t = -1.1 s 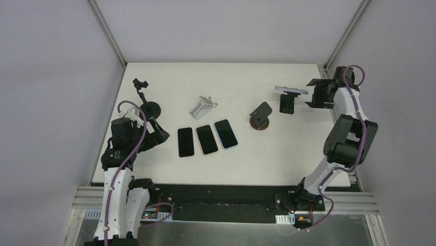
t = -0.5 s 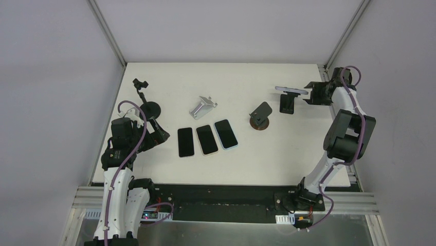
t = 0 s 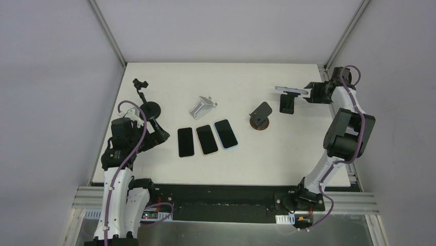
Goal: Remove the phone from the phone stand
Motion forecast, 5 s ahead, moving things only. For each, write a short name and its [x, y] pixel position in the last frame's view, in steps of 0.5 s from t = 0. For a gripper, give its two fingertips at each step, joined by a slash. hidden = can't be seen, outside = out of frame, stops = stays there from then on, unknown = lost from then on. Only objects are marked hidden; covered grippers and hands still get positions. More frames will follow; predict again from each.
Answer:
phone with lavender case: [292, 90] [292, 90] [293, 85] [295, 78] [291, 73] [270, 91] [249, 108] [252, 111] [256, 114] [251, 120] [245, 130]
robot's right gripper: [306, 89]/[305, 97] [305, 86]/[305, 95] [302, 90]/[302, 93] [305, 85]/[305, 87] [301, 65]/[302, 67] [250, 91]/[251, 90] [244, 101]/[246, 101] [251, 102]/[253, 102] [255, 102]/[257, 101] [250, 110]/[251, 109] [242, 119]/[243, 119]

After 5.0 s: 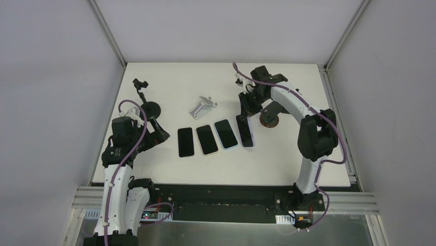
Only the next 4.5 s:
robot's right gripper: [242, 119]/[243, 119] [241, 118]/[242, 118] [237, 118]/[239, 118] [236, 119]/[242, 118] [237, 119]/[248, 117] [242, 106]/[260, 105] [250, 102]/[271, 105] [264, 114]/[285, 121] [263, 117]/[284, 123] [265, 118]/[285, 124]

